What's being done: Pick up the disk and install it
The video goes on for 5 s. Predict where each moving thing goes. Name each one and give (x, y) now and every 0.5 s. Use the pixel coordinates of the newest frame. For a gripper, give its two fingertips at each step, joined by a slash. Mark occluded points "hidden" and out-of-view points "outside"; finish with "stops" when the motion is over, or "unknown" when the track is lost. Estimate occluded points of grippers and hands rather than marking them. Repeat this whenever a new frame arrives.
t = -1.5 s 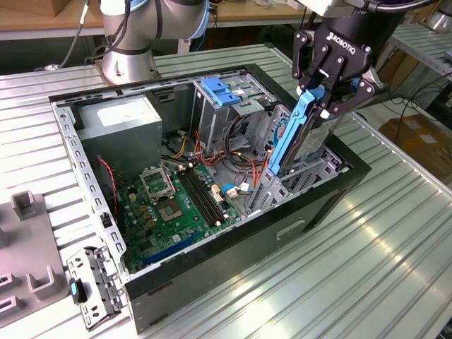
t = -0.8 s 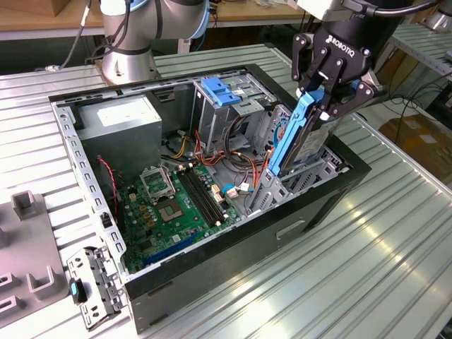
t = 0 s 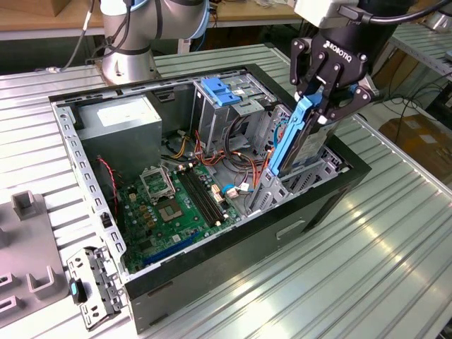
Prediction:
hard drive in blue caddy: (303, 133) (302, 134) (302, 135) (301, 136) (295, 152) (284, 181) stops
gripper: (299, 117)/(312, 129) (299, 118)/(311, 130) (299, 118)/(311, 130) (297, 122)/(309, 134) (297, 122)/(309, 134) (293, 124)/(308, 140) (294, 134)/(300, 141) (295, 142)/(295, 142) (294, 145)/(294, 145) stops

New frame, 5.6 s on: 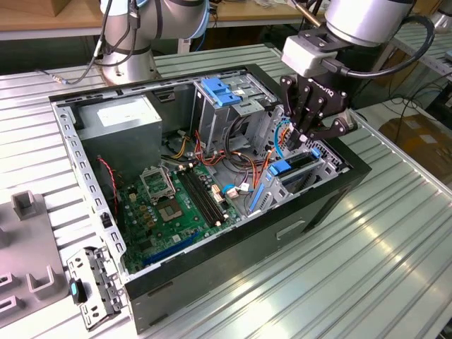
gripper: (294, 145)/(295, 145) (298, 143)/(298, 144) (311, 138)/(311, 138) (322, 134)/(322, 134) (324, 131)/(324, 131) (326, 128)/(326, 128) (329, 126)/(329, 126) (332, 124)/(332, 124) stops

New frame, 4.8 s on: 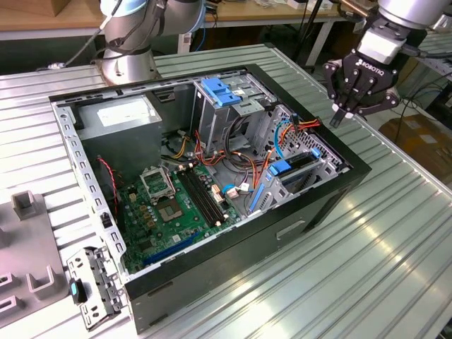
gripper: (335, 122)/(336, 122) (331, 120)/(331, 120) (328, 118)/(329, 118) (328, 118)/(329, 118) (328, 118)/(329, 118) (328, 118)/(329, 118) (327, 118)/(329, 119) (322, 116)/(328, 118) (319, 117)/(327, 119) stops

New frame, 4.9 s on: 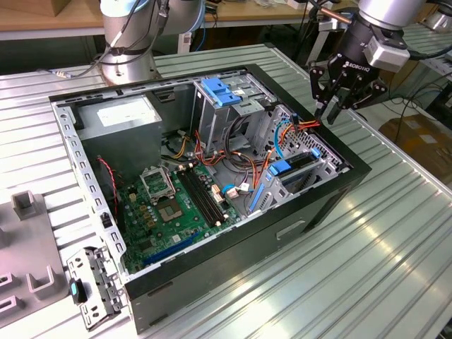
gripper: (318, 116)/(330, 119) (318, 116)/(330, 119) (318, 116)/(330, 119) (318, 116)/(329, 119) (317, 118)/(329, 120) (315, 120)/(326, 121) (317, 120)/(323, 120) (320, 118)/(323, 119) (317, 119)/(320, 120) stops

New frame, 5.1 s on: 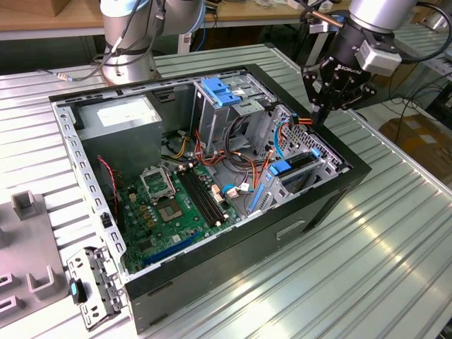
gripper: (315, 120)/(319, 120) (314, 120)/(317, 121) (314, 120)/(317, 121) (314, 120)/(317, 121) (312, 121)/(315, 122) (309, 122)/(313, 123) (309, 122)/(313, 123) (309, 122)/(313, 123) (307, 123)/(310, 124) stops

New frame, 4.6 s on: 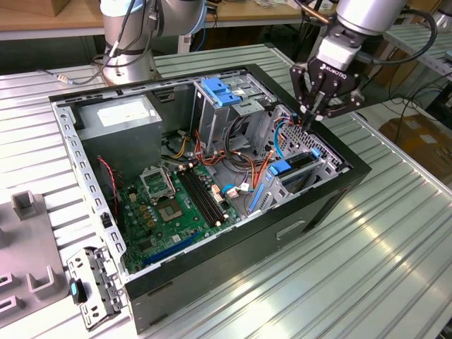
gripper: (305, 123)/(308, 125) (305, 123)/(308, 125) (305, 124)/(307, 126) (304, 124)/(307, 126) (304, 124)/(307, 126) (304, 126)/(307, 128) (307, 130)/(310, 132) (310, 132)/(312, 135) (310, 133)/(313, 135) (310, 133)/(313, 135) (313, 135)/(315, 138)

